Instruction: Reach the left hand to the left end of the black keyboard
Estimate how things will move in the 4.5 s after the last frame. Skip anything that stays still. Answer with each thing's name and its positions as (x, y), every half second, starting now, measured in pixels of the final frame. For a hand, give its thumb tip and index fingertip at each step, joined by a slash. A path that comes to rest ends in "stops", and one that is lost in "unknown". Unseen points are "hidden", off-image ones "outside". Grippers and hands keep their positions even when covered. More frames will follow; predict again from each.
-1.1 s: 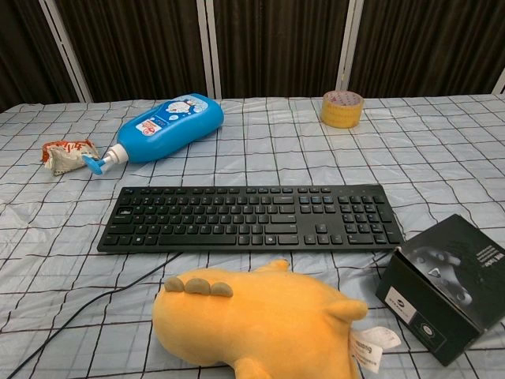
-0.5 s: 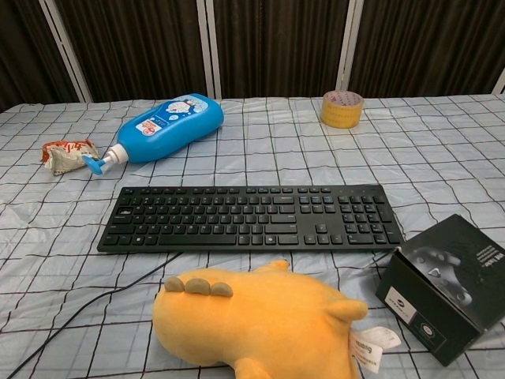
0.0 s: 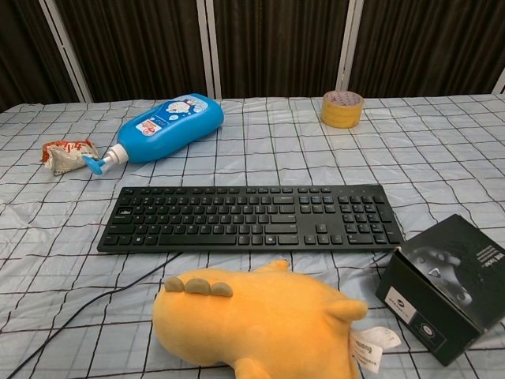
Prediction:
left robot hand: outside outside (12, 181)/(65, 161) (70, 207)/(125, 191) (105, 226)/(152, 210) (116, 235)/(160, 222) (122, 236)/(165, 226) (127, 240)/(170, 229) (126, 236)/(168, 226) (86, 168)/(136, 139)

